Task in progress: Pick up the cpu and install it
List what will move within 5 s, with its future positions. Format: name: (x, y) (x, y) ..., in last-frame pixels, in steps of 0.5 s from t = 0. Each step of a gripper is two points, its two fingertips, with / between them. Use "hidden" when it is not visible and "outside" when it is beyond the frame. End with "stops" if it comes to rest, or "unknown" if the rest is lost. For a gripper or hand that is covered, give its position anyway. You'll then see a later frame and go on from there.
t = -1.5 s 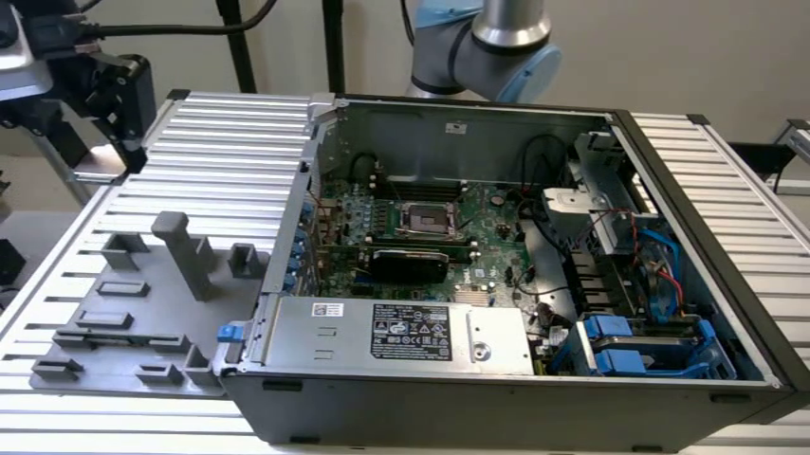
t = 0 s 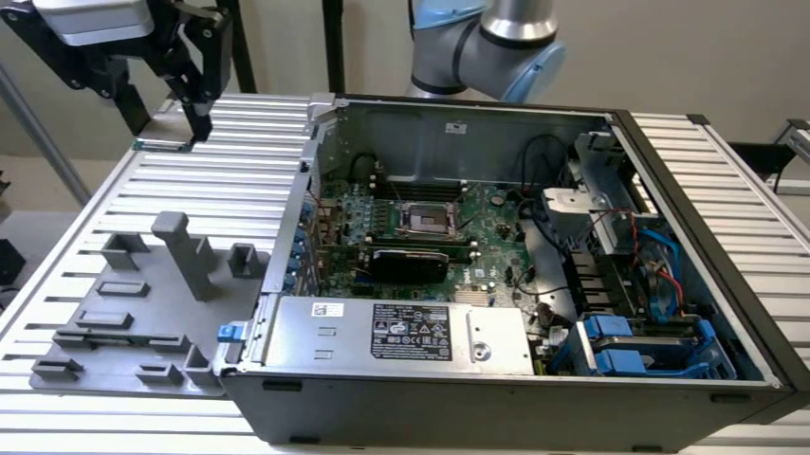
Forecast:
silver square CPU: (167, 133) (193, 130) (221, 128) (250, 128) (278, 128) (308, 126) (336, 125) (362, 125) (389, 125) (405, 124) (419, 123)
gripper: (207, 136)/(153, 132) (233, 133)/(179, 129) (261, 132)/(207, 128) (288, 132)/(234, 129) (316, 132)/(263, 129) (344, 132)/(291, 128) (371, 132)/(320, 128) (396, 132)/(347, 128) (415, 131)/(369, 128) (430, 129)/(386, 126) (443, 127)/(400, 125)

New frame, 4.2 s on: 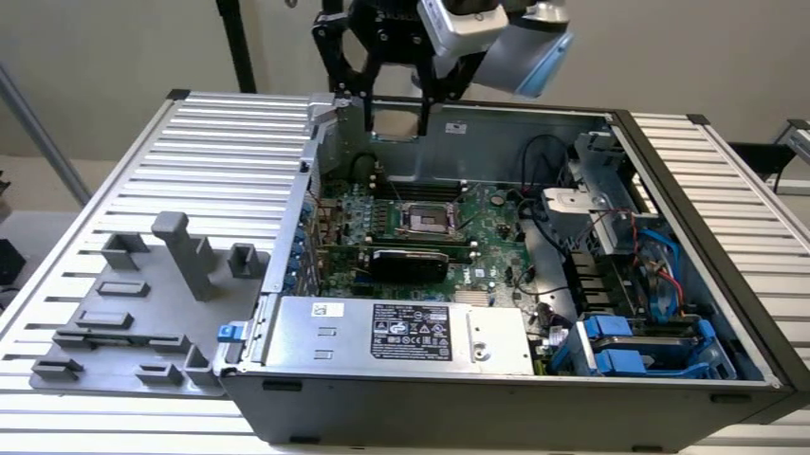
silver square CPU: (396, 124) (411, 124) (423, 122) (434, 120) (442, 117) (447, 116) stops
gripper: (422, 130)/(376, 127) (436, 129)/(392, 126) (447, 126)/(405, 124) (455, 124)/(415, 121) (462, 121)/(424, 119) (470, 119)/(432, 116) (470, 119)/(432, 116) (470, 119)/(432, 116) (470, 119)/(432, 116) (469, 121)/(432, 118) (469, 125)/(432, 120)

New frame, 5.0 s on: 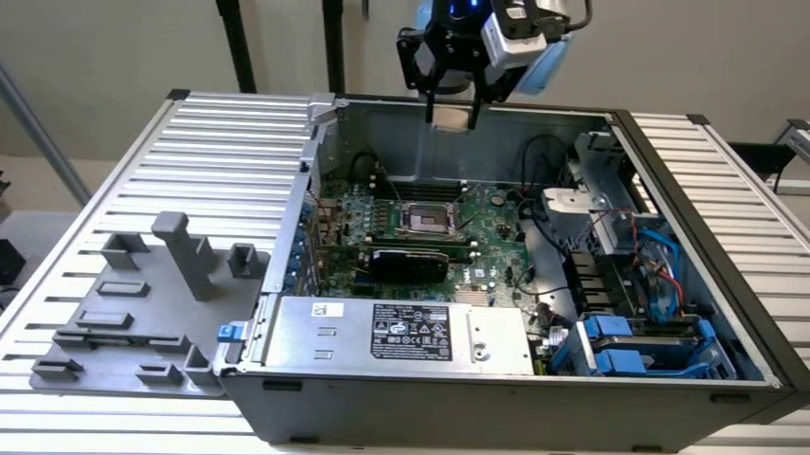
silver square CPU: (451, 120) (451, 125) (451, 129) (451, 132) (451, 135) (451, 139) (451, 142) (451, 146) (451, 149) (450, 153) (449, 157)
gripper: (469, 125)/(432, 120) (469, 130)/(433, 123) (469, 136)/(434, 127) (469, 140)/(435, 130) (469, 144)/(436, 132) (469, 148)/(437, 134) (468, 152)/(439, 136) (468, 155)/(440, 139) (467, 159)/(442, 141) (466, 164)/(444, 145) (464, 169)/(445, 149)

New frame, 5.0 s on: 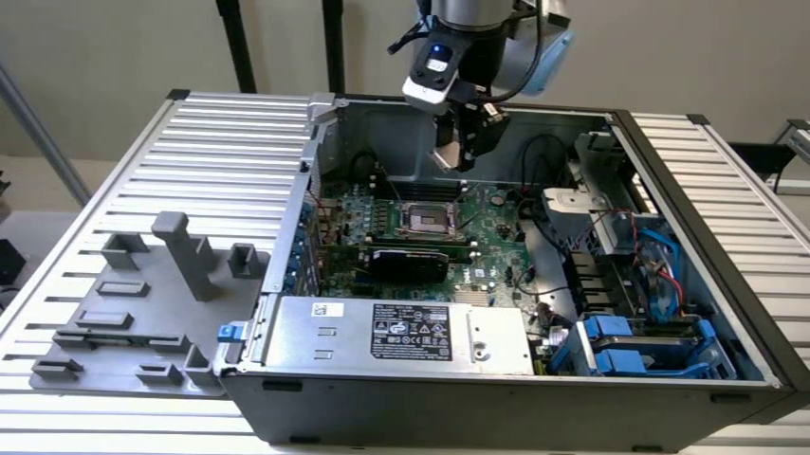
silver square CPU: (449, 157) (449, 161) (450, 165) (451, 168) (452, 171) (452, 172) (450, 173) (444, 173) (437, 173) stops
gripper: (464, 169)/(445, 149) (463, 175)/(447, 154) (461, 180)/(448, 158) (460, 183)/(449, 161) (458, 185)/(451, 163) (457, 187)/(452, 164) (453, 187)/(450, 164) (446, 187)/(443, 164) (438, 187)/(436, 164) stops

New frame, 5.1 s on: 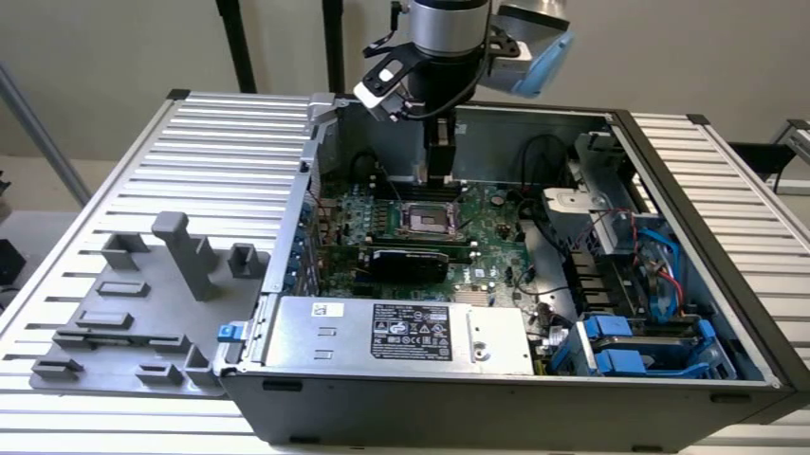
silver square CPU: (432, 174) (431, 179) (430, 184) (429, 188) (429, 193) (428, 198) (428, 201) (428, 205) (428, 206) stops
gripper: (435, 188)/(433, 165) (434, 192)/(432, 169) (433, 197)/(431, 175) (433, 202)/(431, 180) (432, 207)/(430, 184) (431, 211)/(429, 189) (430, 216)/(429, 193) (430, 218)/(429, 195) stops

